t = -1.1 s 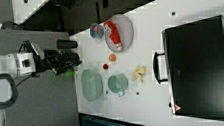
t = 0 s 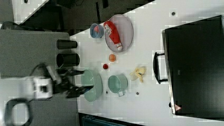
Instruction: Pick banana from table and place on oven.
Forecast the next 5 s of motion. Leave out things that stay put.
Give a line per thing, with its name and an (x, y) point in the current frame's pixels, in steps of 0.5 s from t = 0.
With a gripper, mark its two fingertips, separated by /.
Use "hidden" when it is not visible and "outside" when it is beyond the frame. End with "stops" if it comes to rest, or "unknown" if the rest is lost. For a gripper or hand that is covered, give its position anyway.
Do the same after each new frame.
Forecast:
yellow plush peeled banana: (139, 73) (139, 73) (138, 73) (136, 71) (133, 68) (125, 66) (99, 64) (122, 62) (147, 61) (159, 62) (172, 63)
black two-finger robot gripper: (84, 72)/(93, 86) (113, 65)/(122, 77) (123, 66)/(132, 77) (125, 67)/(132, 75) (126, 68)/(133, 73) (122, 68)/(128, 72) (96, 67)/(103, 71) (117, 65)/(125, 70) (140, 63)/(148, 71) (146, 66)/(155, 75) (152, 68)/(163, 80)

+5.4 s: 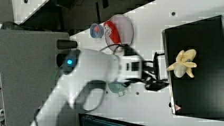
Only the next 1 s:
black two-finger robot gripper: (157, 70)/(169, 84) (116, 70)/(126, 83) (74, 70)/(83, 81)

